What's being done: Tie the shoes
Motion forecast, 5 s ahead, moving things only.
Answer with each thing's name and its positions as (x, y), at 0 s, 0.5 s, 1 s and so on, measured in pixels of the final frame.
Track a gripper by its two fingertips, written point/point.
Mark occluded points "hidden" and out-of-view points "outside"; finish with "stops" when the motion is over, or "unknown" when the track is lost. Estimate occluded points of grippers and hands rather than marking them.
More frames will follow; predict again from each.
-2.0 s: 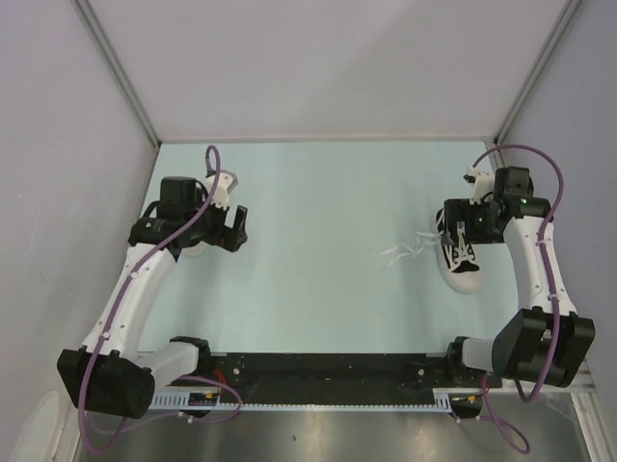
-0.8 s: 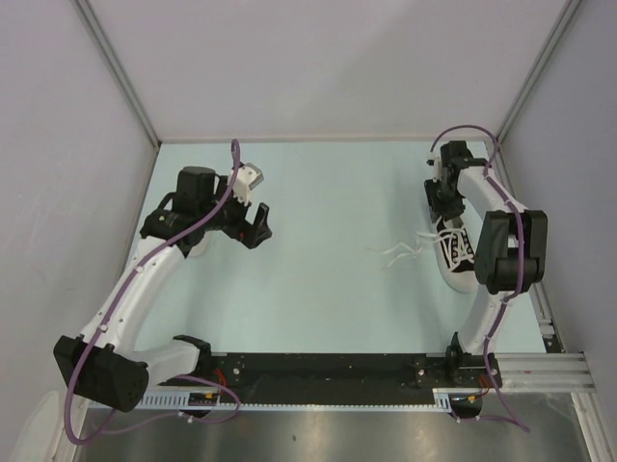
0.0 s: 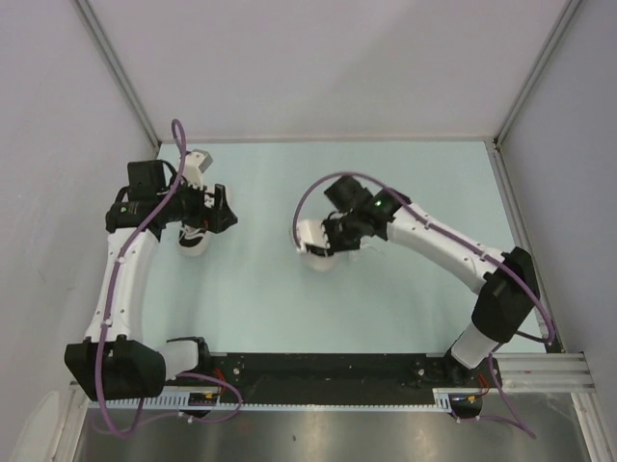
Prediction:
black sneaker with white laces: (335, 244) (345, 266) (345, 274) stops
robot's left gripper: (208, 210)/(236, 219) (219, 218)/(243, 227) (223, 221)/(246, 229) (274, 206)/(293, 224) (376, 225)/(386, 236) (377, 240)/(383, 247) (376, 244)/(376, 244) (321, 147)/(321, 147) (277, 204)/(277, 204) (277, 203)/(277, 203) (268, 212)/(268, 212)
robot's right gripper: (334, 247)/(334, 247) (353, 293)/(353, 293) (355, 297)/(355, 297) (380, 284)/(364, 257) (443, 255)/(474, 232) (446, 238)/(479, 225) (442, 234)/(472, 226) (415, 251)/(437, 237) (398, 277)/(408, 261) (394, 256)/(394, 256) (437, 198)/(437, 198)

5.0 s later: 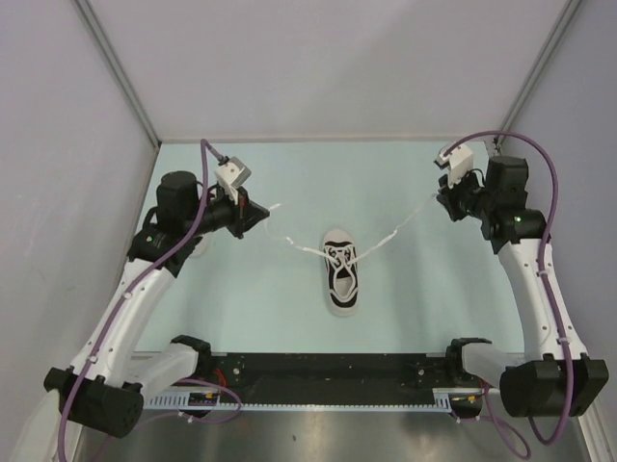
robot's left gripper: (268, 212)/(268, 212) (276, 262)/(276, 262) (282, 306)/(282, 306) (293, 308)/(293, 308) (330, 226)/(330, 226) (329, 189)/(329, 189) (313, 196)/(322, 201) (275, 244)/(272, 264) (293, 302)/(283, 310) (298, 297)/(289, 302) (305, 291)/(305, 291)
robot's right gripper: (437, 198)/(437, 198) (348, 206)/(348, 206) (278, 262)/(278, 262) (273, 274)/(280, 258) (346, 210)/(354, 203) (357, 249)/(365, 243) (349, 258)/(357, 250) (345, 261)/(354, 253) (345, 262)/(354, 254) stops

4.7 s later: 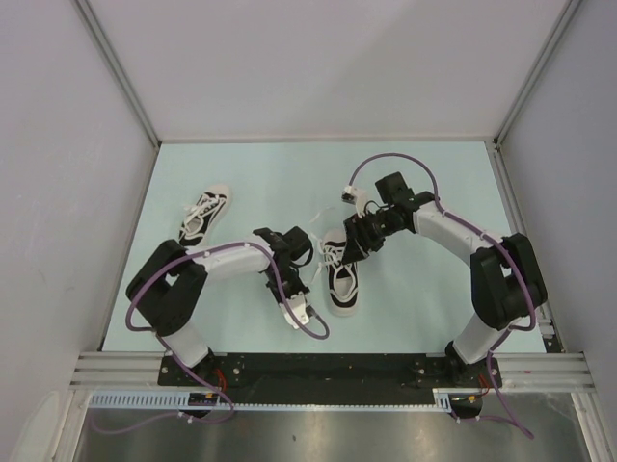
robot's left gripper: (293, 299)/(293, 299) (323, 278)/(323, 278) (341, 265)/(341, 265) (339, 260)/(339, 260) (348, 258)/(348, 258) (355, 261)/(355, 261) (358, 259)/(358, 259) (357, 258)/(357, 258) (357, 257)/(357, 257) (357, 257)/(357, 257) (304, 218)/(315, 228)
robot's right gripper: (343, 262)/(351, 255) (346, 259)/(346, 259) (346, 255)/(346, 255) (346, 254)/(346, 254) (347, 257)/(351, 254) (364, 248)/(370, 246) (365, 250)/(368, 250) (363, 252)/(366, 253) (363, 254)/(364, 254) (363, 254)/(363, 254) (370, 253)/(370, 253)

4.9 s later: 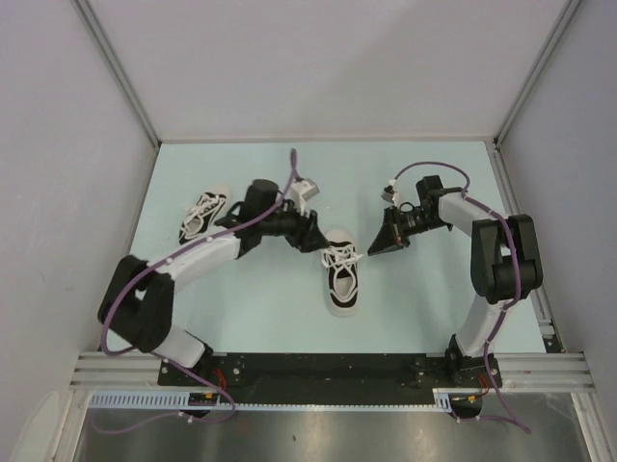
robot's left gripper: (320, 234)/(329, 244) (300, 196)/(312, 204) (317, 199)/(327, 208) (321, 210)/(321, 210) (250, 184)/(250, 184) (219, 213)/(219, 213) (212, 231)/(212, 231) (202, 241)/(202, 241) (199, 250)/(199, 250) (190, 250)/(190, 250) (192, 235)/(192, 235)
robot's right gripper: (368, 253)/(368, 253) (376, 248)/(376, 248) (382, 246)/(382, 246) (386, 243)/(386, 243) (408, 232)/(408, 232) (438, 240)/(438, 240) (452, 256)/(452, 256) (456, 263)/(456, 263) (467, 264)/(467, 264) (473, 265)/(473, 265) (476, 260)/(476, 260)

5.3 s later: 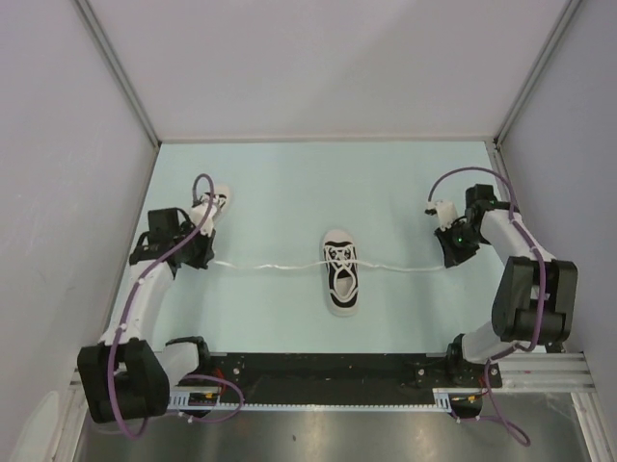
robot's left gripper: (212, 255)/(212, 255) (213, 266)/(230, 276) (229, 201)/(247, 228) (301, 258)/(298, 282) (309, 274)/(308, 282) (315, 272)/(315, 272) (329, 269)/(329, 269) (308, 282)/(307, 295) (315, 275)/(313, 291) (316, 280)/(314, 299) (320, 290)/(320, 294)
robot's right gripper: (447, 265)/(447, 265) (432, 279)/(446, 271) (419, 229)/(442, 211) (398, 248)/(414, 235) (407, 251)/(422, 241) (404, 253)/(417, 246) (385, 260)/(394, 258) (385, 262)/(394, 259) stops

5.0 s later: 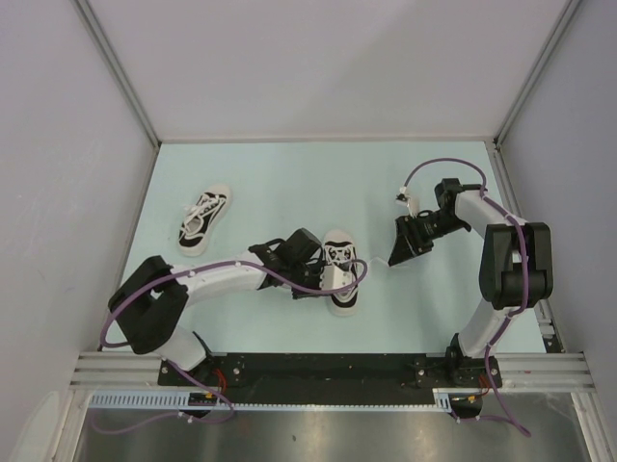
robot's left gripper: (320, 289)/(319, 295) (335, 284)/(335, 284) (342, 279)/(341, 283) (322, 269)/(316, 289) (345, 263)/(342, 279) (344, 273)/(342, 284) (345, 278)/(345, 278) (347, 264)/(347, 264) stops
robot's right gripper: (389, 263)/(398, 260) (388, 262)/(396, 259) (387, 262)/(395, 259) (387, 264)/(396, 261) (388, 264)/(396, 261) (391, 264)/(400, 261) (391, 264)/(399, 261) (382, 264)/(391, 261) (369, 271)/(381, 267) (370, 259)/(381, 259) (365, 264)/(377, 264)

